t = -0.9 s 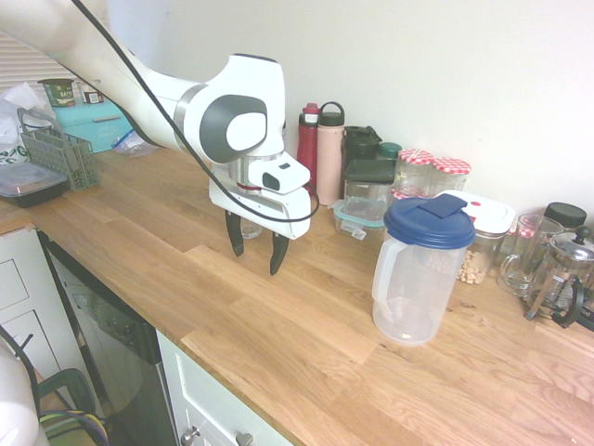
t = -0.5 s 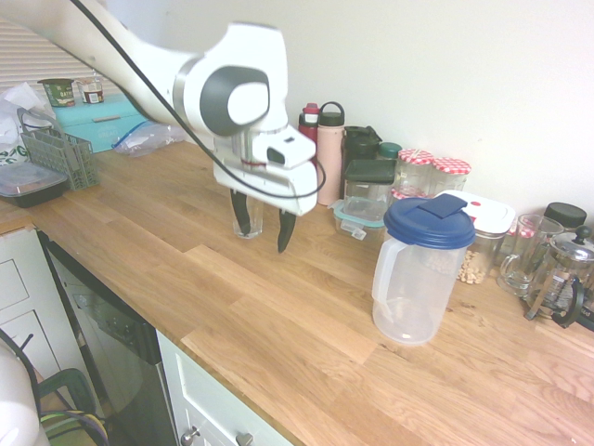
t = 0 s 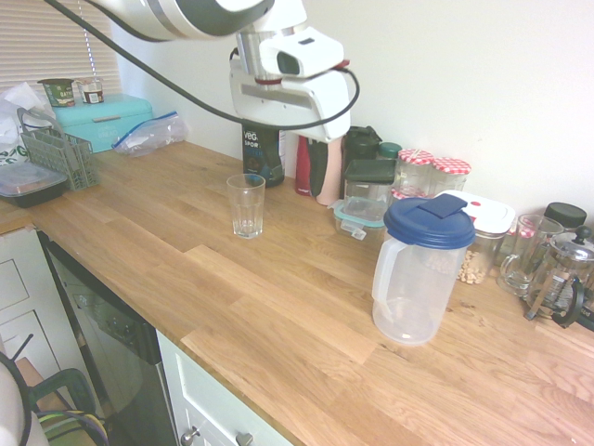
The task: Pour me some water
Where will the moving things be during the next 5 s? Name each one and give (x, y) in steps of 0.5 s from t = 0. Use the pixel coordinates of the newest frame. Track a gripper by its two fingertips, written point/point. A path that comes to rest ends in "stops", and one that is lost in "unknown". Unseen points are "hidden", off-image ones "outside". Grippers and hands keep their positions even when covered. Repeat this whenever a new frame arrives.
clear plastic pitcher with blue lid: (420, 269) (420, 269) (420, 269) (420, 269) (418, 270) (394, 237) (369, 204) (283, 185) (279, 190) (283, 193) (286, 194)
gripper: (320, 188)/(285, 173) (380, 224)/(336, 201) (399, 280)/(354, 252) (404, 277)/(366, 255) (393, 267)/(376, 257) (388, 259)/(383, 257) (355, 197)/(351, 196) (279, 167)/(275, 167) (283, 162)/(280, 163) stops

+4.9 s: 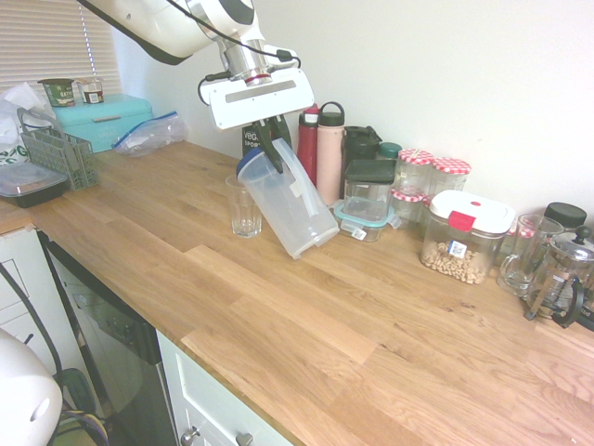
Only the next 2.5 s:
clear plastic pitcher with blue lid: (286, 197) (284, 175) (299, 172) (351, 205) (389, 232) (396, 247)
gripper: (286, 164)/(284, 165) (286, 142)/(282, 143) (291, 150)/(287, 150) (350, 184)/(346, 183) (373, 222)/(370, 221) (370, 240)/(366, 239)

